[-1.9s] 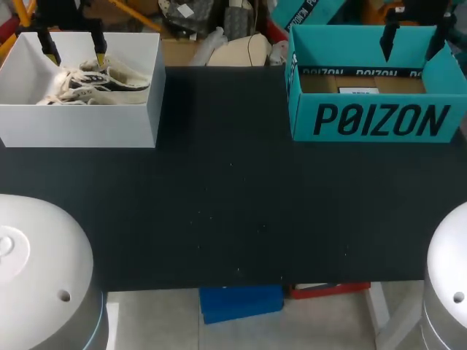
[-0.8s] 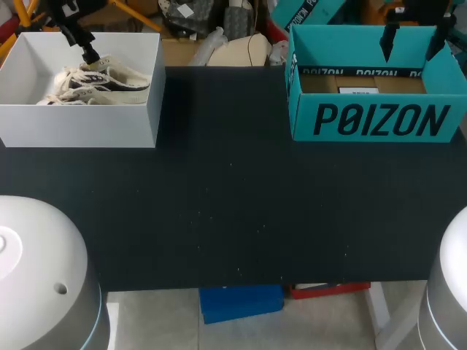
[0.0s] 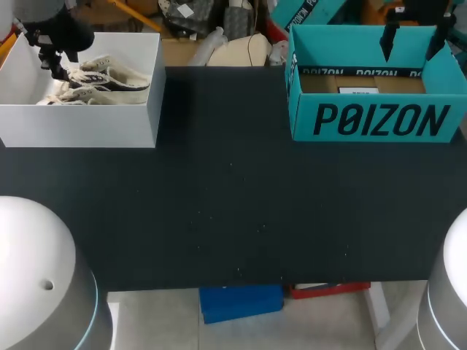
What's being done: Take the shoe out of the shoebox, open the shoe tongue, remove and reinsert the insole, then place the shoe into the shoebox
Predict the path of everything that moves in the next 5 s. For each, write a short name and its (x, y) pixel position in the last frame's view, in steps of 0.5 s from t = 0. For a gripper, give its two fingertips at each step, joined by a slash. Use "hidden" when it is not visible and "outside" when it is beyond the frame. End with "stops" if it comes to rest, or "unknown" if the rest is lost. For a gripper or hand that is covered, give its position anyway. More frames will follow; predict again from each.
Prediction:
black and white canvas shoe: (91, 106) (91, 106) (91, 106) (91, 106) (86, 94) (88, 65) (124, 87) (167, 122) (199, 151) (206, 173) (214, 186)
robot's left gripper: (75, 63)/(69, 81) (85, 79)/(82, 90) (92, 92)/(90, 101) (96, 101)/(93, 110) (96, 95)/(96, 96) (92, 50)/(92, 51) (138, 43)/(138, 44) (184, 98)/(184, 99) (209, 139)/(209, 140) (218, 166)/(217, 167) (223, 176)/(223, 177)

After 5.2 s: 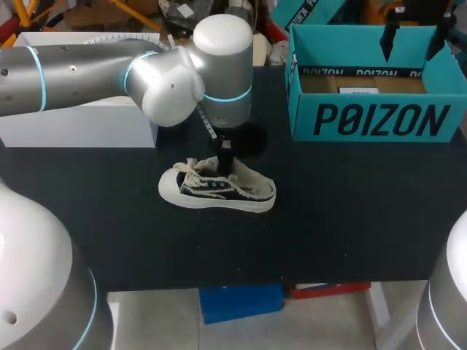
robot's left gripper: (231, 173)/(230, 176) (227, 137)/(217, 161) (177, 122)/(161, 151) (172, 123)/(156, 154) (172, 123)/(156, 154) (156, 122)/(145, 153) (144, 130)/(133, 161) stops
robot's right gripper: (387, 60)/(424, 59) (387, 60)/(424, 59) (387, 60)/(424, 59) (387, 60)/(424, 59) (387, 60)/(424, 59) (387, 60)/(424, 59) (387, 60)/(424, 59) (321, 73)/(353, 61) (316, 85)/(336, 61) (288, 118)/(297, 87) (280, 120)/(290, 90)

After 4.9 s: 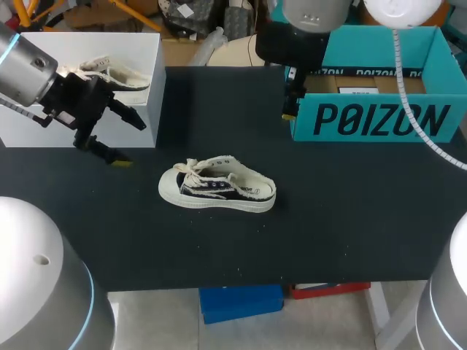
robot's right gripper: (287, 118)/(296, 88) (274, 150)/(284, 119) (278, 159)/(289, 128) (272, 167)/(284, 137) (276, 173)/(287, 142) (277, 185)/(284, 151) (268, 192)/(275, 159) (261, 197)/(266, 162) (267, 202)/(271, 169) (264, 207)/(269, 176) (256, 210)/(262, 179)

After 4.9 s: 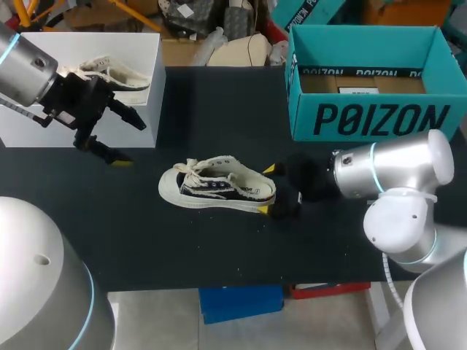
robot's left gripper: (144, 130)/(133, 161) (144, 130)/(133, 161) (144, 130)/(133, 161) (149, 124)/(138, 156) (157, 132)/(164, 157) (154, 135)/(168, 157) (167, 128)/(192, 143) (179, 147)/(211, 159) (186, 152)/(222, 160) (179, 157)/(217, 167) (193, 156)/(229, 170)
robot's right gripper: (257, 209)/(263, 179) (252, 210)/(258, 180) (250, 208)/(254, 182) stops

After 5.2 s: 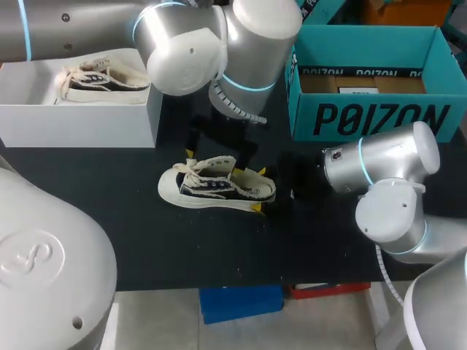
robot's left gripper: (194, 156)/(230, 170) (201, 162)/(236, 178) (207, 167)/(239, 183) (202, 168)/(230, 183) (209, 174)/(218, 180) (219, 173)/(219, 174) (210, 160)/(211, 160) (187, 162)/(188, 163) (173, 167)/(175, 168) (145, 165)/(173, 174) (134, 169)/(170, 178)

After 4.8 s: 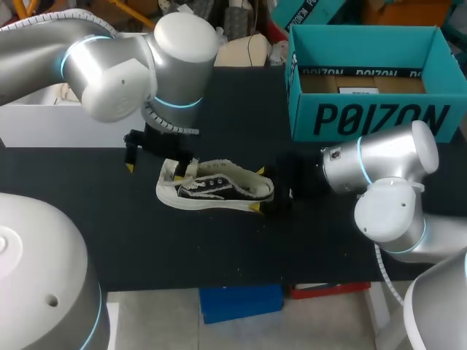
robot's left gripper: (134, 168)/(170, 178) (134, 171)/(170, 180) (159, 146)/(185, 157) (206, 144)/(206, 145) (211, 146)/(211, 146) (215, 150)/(215, 150) (222, 161)/(222, 161) (222, 161)/(222, 161) (225, 168)/(225, 168) (225, 167)/(225, 167) (221, 178)/(221, 178)

